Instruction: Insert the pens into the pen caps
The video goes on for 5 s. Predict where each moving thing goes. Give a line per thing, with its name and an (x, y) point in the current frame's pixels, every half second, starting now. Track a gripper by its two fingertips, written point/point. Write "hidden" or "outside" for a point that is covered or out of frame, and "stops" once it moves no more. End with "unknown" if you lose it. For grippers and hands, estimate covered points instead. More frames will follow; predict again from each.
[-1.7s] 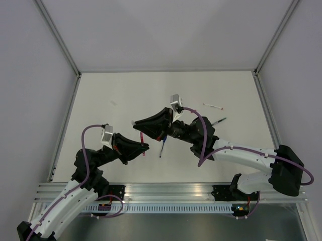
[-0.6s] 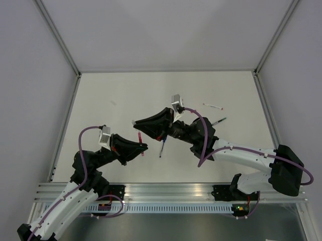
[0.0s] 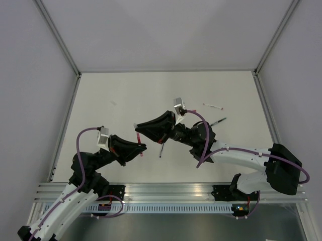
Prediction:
red pen: (139, 143) (138, 143) (137, 143) (136, 141) (138, 139) (140, 138) (140, 138) (141, 140) (141, 142) (143, 143) (146, 143)
clear pen cap: (136, 128) (135, 129) (134, 129) (133, 127) (135, 125) (138, 123) (138, 123) (139, 124) (140, 127) (143, 129) (147, 129)
robot's right gripper: (136, 128)/(136, 126) (134, 131)/(134, 130) (137, 133)/(137, 131) (137, 144)/(138, 140) (141, 136)/(148, 124) (131, 116)/(141, 109) (133, 118)/(139, 114) (133, 120)/(134, 119) (135, 124)/(136, 123) (138, 126)/(139, 125) (143, 126)/(144, 125)

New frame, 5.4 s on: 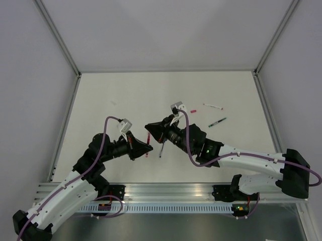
red pen: (148, 144) (147, 137) (147, 140) (150, 142) (153, 142) stops
clear pen cap: (149, 130) (147, 123) (149, 128) (152, 131) (155, 132) stops
robot's left gripper: (152, 146)/(152, 146) (151, 139)/(151, 139) (150, 143)/(150, 143) (151, 145)/(151, 145) (148, 145)/(153, 145) (147, 120)/(159, 119) (118, 107)/(128, 100) (104, 107)/(112, 100) (107, 106)/(115, 100) stops
robot's right gripper: (146, 126)/(147, 126) (157, 118)/(171, 113) (183, 123)/(197, 119) (185, 126)/(199, 120) (187, 126)/(201, 120) (188, 126)/(202, 121) (189, 127)/(203, 121) (189, 130)/(202, 123) stops

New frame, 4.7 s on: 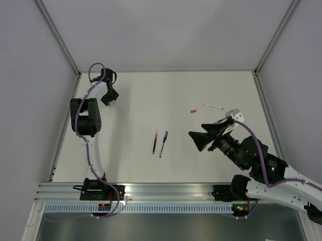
clear pen cap: (113, 103) (113, 104) (112, 105) (119, 115) (140, 120) (153, 127) (153, 130) (153, 129) stops
robot's left gripper: (109, 105)/(115, 101) (109, 107)/(113, 104) (111, 106)/(112, 106) (120, 118)/(120, 118) (144, 125)/(144, 125) (154, 128)/(154, 128) (152, 129)/(152, 129) (152, 129)/(152, 129) (151, 128)/(151, 128) (150, 126)/(150, 126) (149, 126)/(149, 126)
robot's right gripper: (189, 132)/(201, 125) (191, 131)/(203, 124) (193, 131)/(205, 124) (187, 131)/(200, 124) (175, 129)/(189, 124) (216, 100)/(229, 105) (239, 106)/(248, 112) (218, 117)/(225, 121) (217, 118)/(223, 122) (219, 120)/(225, 123) (220, 121)/(221, 122)

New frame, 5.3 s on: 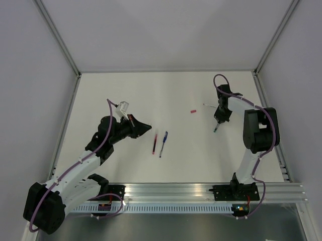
clear pen cap: (151, 127) (156, 126) (158, 119) (160, 110) (161, 111) (160, 113) (160, 113) stops
green pen: (219, 124) (204, 126) (185, 131) (168, 138) (165, 135) (162, 132) stops
robot's left gripper: (150, 126)/(150, 126) (155, 127)/(155, 127) (161, 113)/(161, 113) (161, 108)/(161, 108) (161, 109)/(161, 109) (161, 112)/(161, 112) (160, 113)/(160, 113) (159, 113)/(159, 113) (159, 113)/(159, 113) stops
robot's right gripper: (220, 122)/(220, 122) (210, 120)/(210, 120) (183, 129)/(183, 129) (167, 136)/(167, 136) (163, 135)/(163, 135) (162, 129)/(162, 129) stops

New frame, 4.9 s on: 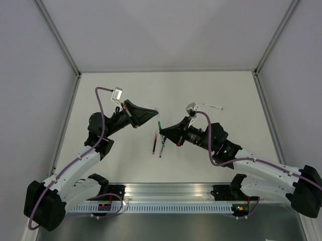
clear pen cap: (157, 112) (157, 112) (157, 114) (156, 115) (157, 112) (159, 108) (158, 106) (156, 104) (155, 102) (157, 106) (161, 112)
green pen: (162, 133) (162, 133) (160, 132) (159, 130) (160, 127) (160, 123) (160, 121) (159, 120) (159, 118) (158, 122) (161, 128)
robot's left gripper: (157, 111)/(157, 111) (157, 111)/(157, 111) (157, 112)/(157, 112) (156, 114)/(156, 114) (156, 116)/(157, 117) (157, 118)/(158, 124) (159, 122)/(159, 129) (163, 126)/(162, 130) (164, 128)/(164, 128) (162, 131)/(162, 131) (165, 137)/(165, 137)
robot's right gripper: (161, 131)/(161, 131) (161, 130)/(161, 130) (159, 126)/(159, 126) (159, 127)/(159, 127) (159, 125)/(159, 125) (160, 120)/(160, 120) (162, 117)/(162, 117) (160, 115)/(160, 115) (158, 115)/(158, 115) (159, 121)/(166, 113) (160, 114)/(172, 103)

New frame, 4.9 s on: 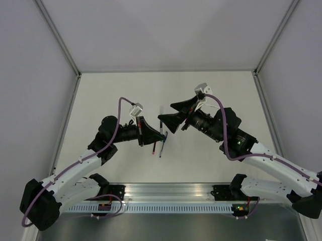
clear pen cap: (162, 111) (160, 116) (159, 116) (159, 116) (162, 116) (166, 115) (169, 116) (171, 116) (171, 114) (160, 105) (141, 127)
green pen: (161, 128) (160, 132) (160, 133) (160, 133) (162, 132) (164, 132) (166, 132) (166, 132) (167, 130) (159, 120) (141, 139)
robot's left gripper: (165, 137)/(165, 137) (164, 142)/(164, 142) (164, 143)/(164, 143) (164, 143)/(164, 143) (165, 142)/(165, 142) (166, 141)/(166, 141) (167, 141)/(167, 141) (167, 140)/(167, 140) (167, 136)/(167, 136) (161, 129)/(161, 129) (143, 147)/(143, 147)
robot's right gripper: (159, 115)/(171, 104) (159, 114)/(169, 104) (155, 116)/(160, 110) (156, 112)/(156, 112) (159, 111)/(159, 111) (165, 111)/(165, 111) (167, 113)/(167, 113) (167, 115)/(167, 115) (170, 115)/(172, 113) (166, 130)/(176, 123) (181, 127)/(193, 120)

